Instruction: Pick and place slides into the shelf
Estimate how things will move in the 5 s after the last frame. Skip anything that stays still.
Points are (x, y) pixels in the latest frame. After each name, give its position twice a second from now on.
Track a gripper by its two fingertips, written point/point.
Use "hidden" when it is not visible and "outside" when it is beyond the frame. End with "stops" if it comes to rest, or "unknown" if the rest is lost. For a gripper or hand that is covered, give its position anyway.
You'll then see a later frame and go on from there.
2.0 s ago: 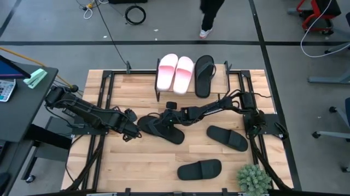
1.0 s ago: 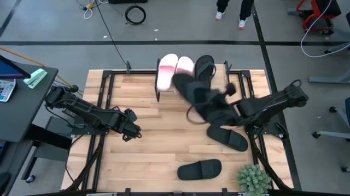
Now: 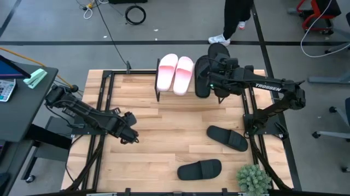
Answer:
robot's left gripper: (126, 124)/(127, 126) (126, 126)/(127, 128) (127, 126)/(128, 128) (127, 127)/(128, 128) (128, 127)/(129, 129) (128, 127)/(129, 129) (128, 127)/(129, 129) (129, 127)/(129, 129) (129, 127)/(129, 129) (129, 127)/(129, 129) (132, 129)/(132, 131)
robot's right gripper: (231, 63)/(232, 63) (238, 62)/(238, 62) (231, 65)/(232, 65) (237, 61)/(237, 61) (234, 62)/(235, 62) (223, 63)/(223, 63) (219, 65)/(220, 65) (218, 66)/(223, 65) (220, 65)/(225, 63) (227, 68)/(229, 67) (243, 66)/(243, 66)

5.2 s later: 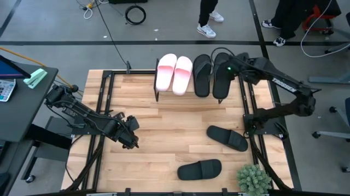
black flip-flop: (222, 76) (221, 76) (220, 76) (219, 76) (219, 76) (218, 75) (215, 73) stops
black flip-flop: (202, 76) (201, 76) (200, 76) (200, 76) (200, 76) (199, 76) (197, 74) stops
robot's left gripper: (132, 129)/(133, 131) (132, 129)/(133, 131) (132, 129)/(133, 131) (132, 129)/(133, 131) (132, 129)/(133, 131) (133, 130)/(133, 131) (133, 130)/(133, 131) (133, 130)/(133, 131) (132, 130)/(133, 132) (133, 131)/(134, 133) (154, 143)/(154, 145)
robot's right gripper: (243, 67)/(243, 67) (238, 67)/(238, 67) (228, 67)/(228, 67) (229, 63)/(229, 63) (225, 70)/(225, 70) (218, 76)/(218, 76) (212, 74)/(212, 74) (211, 75)/(211, 75) (211, 75)/(211, 75) (210, 83)/(210, 83) (209, 128)/(209, 128)

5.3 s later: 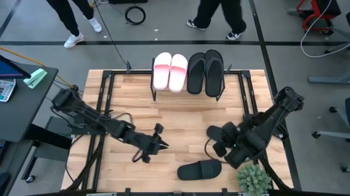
robot's left gripper: (168, 146)/(167, 148) (188, 162)/(183, 168) (201, 165)/(196, 171) (203, 155)/(200, 161) (202, 159)/(198, 165) (206, 157)/(203, 163) (205, 157)/(203, 161) (206, 159)/(204, 163) (203, 159)/(201, 162) (187, 150)/(186, 152) (165, 135)/(164, 137)
robot's right gripper: (222, 136)/(222, 136) (222, 160)/(222, 160) (223, 167)/(223, 167) (225, 152)/(225, 152) (223, 149)/(223, 149) (223, 149)/(223, 149) (223, 149)/(223, 149) (222, 152)/(222, 152) (220, 163)/(220, 163) (214, 169)/(216, 167) (208, 175)/(213, 173)

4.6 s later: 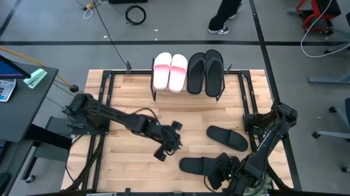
black slide sandal: (202, 167) (202, 167) (201, 166) (199, 166) (196, 165) (188, 158) (179, 152) (178, 150) (178, 150) (179, 148) (182, 144)
robot's left gripper: (182, 146)/(180, 149) (162, 134)/(161, 136) (159, 132)/(159, 134) (158, 132)/(157, 133) (157, 132)/(157, 133) stops
robot's right gripper: (213, 172)/(215, 171) (208, 175)/(213, 173) (208, 167)/(214, 164) (212, 168)/(218, 166) (202, 163)/(207, 160) (189, 147)/(192, 142) (184, 152)/(185, 147) (182, 151)/(184, 143) (179, 151)/(182, 144) (184, 142)/(187, 134) (190, 127)/(190, 127)

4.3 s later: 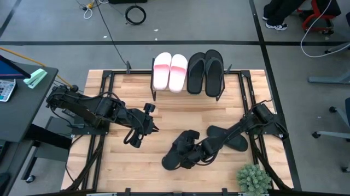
black slide sandal: (178, 150) (181, 146) (184, 141) (186, 137) (187, 132) (188, 127) (200, 119) (202, 117) stops
robot's right gripper: (180, 149)/(183, 142) (190, 130)/(191, 126) (192, 133)/(193, 130) (185, 143)/(185, 135) (182, 135)/(182, 129) (188, 119)/(189, 118) (201, 110)/(201, 110) (203, 113)/(205, 108) (198, 130)/(200, 126) (191, 147)/(191, 147) (194, 134)/(194, 134)

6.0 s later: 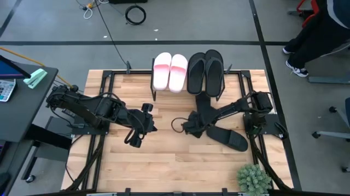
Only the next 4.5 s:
black slide sandal: (204, 107) (202, 97) (201, 96) (201, 95) (200, 93) stops
robot's left gripper: (157, 130)/(157, 130) (157, 130)/(157, 130) (157, 130)/(156, 130) (157, 130)/(157, 130) (157, 130)/(157, 131) (156, 131)/(156, 131) (181, 140)/(180, 143) (188, 142)/(186, 146) stops
robot's right gripper: (203, 119)/(203, 119) (203, 107)/(203, 107) (201, 121)/(201, 121) (202, 118)/(202, 118) (201, 110)/(201, 110) (195, 122)/(195, 122) (211, 128)/(212, 128) (228, 136)/(229, 136) (250, 147)/(252, 145) (241, 145)/(245, 141)

